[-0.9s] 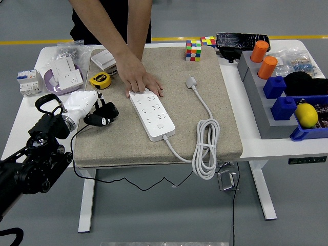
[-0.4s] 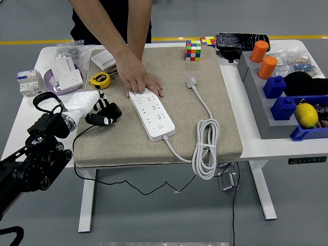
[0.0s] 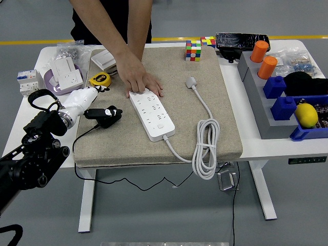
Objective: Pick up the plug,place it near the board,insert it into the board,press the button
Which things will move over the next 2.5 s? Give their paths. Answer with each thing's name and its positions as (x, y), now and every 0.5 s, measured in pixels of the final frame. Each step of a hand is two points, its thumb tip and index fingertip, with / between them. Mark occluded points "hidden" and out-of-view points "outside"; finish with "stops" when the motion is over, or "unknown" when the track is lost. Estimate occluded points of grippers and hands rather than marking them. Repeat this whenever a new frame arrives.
white and black robot hand: (121, 111)/(109, 89) (74, 49)/(59, 42) (12, 74)/(25, 50) (0, 87)/(5, 60) (0, 92)/(0, 63) (0, 92)/(0, 62)
human hand on the left: (144, 82)/(142, 92) (144, 82)/(142, 92) (143, 82)/(141, 91) (131, 46)/(134, 55) outside (138, 1)/(129, 6)

